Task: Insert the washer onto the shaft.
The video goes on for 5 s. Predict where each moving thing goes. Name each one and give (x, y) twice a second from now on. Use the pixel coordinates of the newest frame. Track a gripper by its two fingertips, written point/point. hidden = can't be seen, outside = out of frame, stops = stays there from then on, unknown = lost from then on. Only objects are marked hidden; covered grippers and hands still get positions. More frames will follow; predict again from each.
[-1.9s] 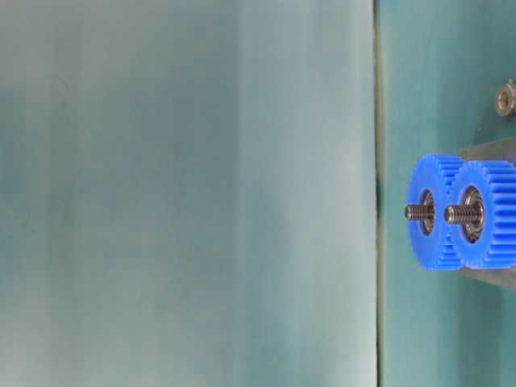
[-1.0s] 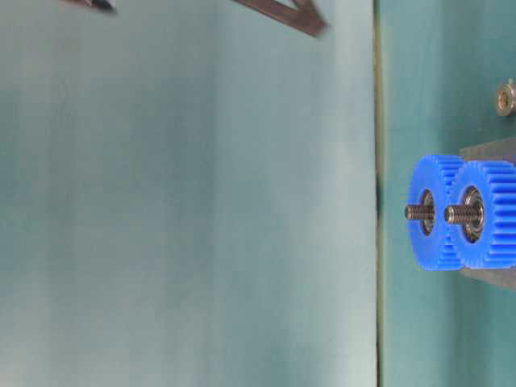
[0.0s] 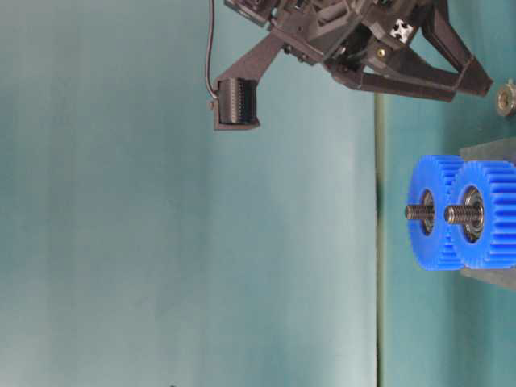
metal washer: (506, 100) (506, 100) (497, 102) (474, 108) (451, 114) (432, 150) (413, 194) (408, 212) (411, 213) (419, 212) (425, 212)
robot's right gripper: (489, 96)/(448, 103) outside/(473, 112) outside/(480, 111) outside/(505, 104) (486, 104)/(467, 108) (374, 182)/(362, 181) (402, 212)/(388, 209) (414, 219)/(398, 216) (416, 219)/(401, 216) (422, 218)/(388, 210) (411, 117)/(374, 131)

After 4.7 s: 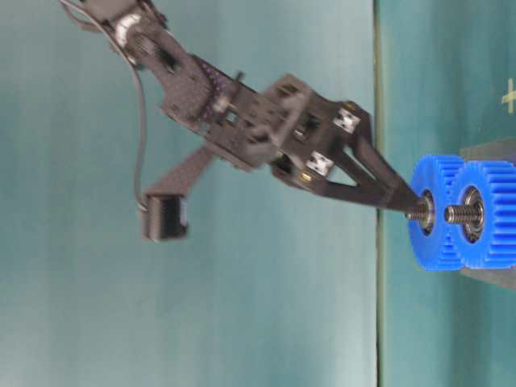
metal washer: hidden hidden hidden hidden hidden hidden (435, 160) (433, 196) (447, 209) (454, 214) (459, 214)
robot's right gripper: (414, 216)/(379, 208) (482, 46)/(432, 76) outside outside outside outside (417, 185)/(403, 184) (434, 221)/(418, 218) (454, 229)/(437, 226) (461, 229)/(443, 225) (466, 223)/(447, 220)

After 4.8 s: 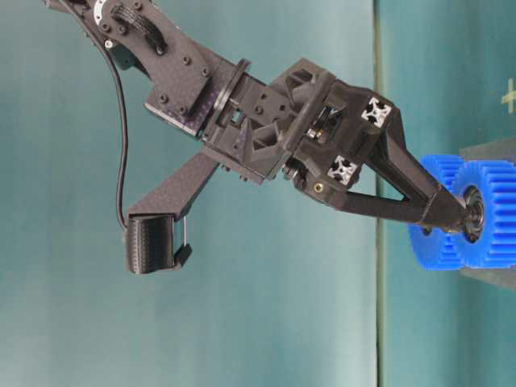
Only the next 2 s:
metal washer: (456, 214) (463, 214) (469, 214) stops
robot's right gripper: (464, 225)/(446, 221) (482, 222)/(437, 216) (473, 228)/(431, 222) (443, 226)/(406, 219) (417, 191)/(385, 189)

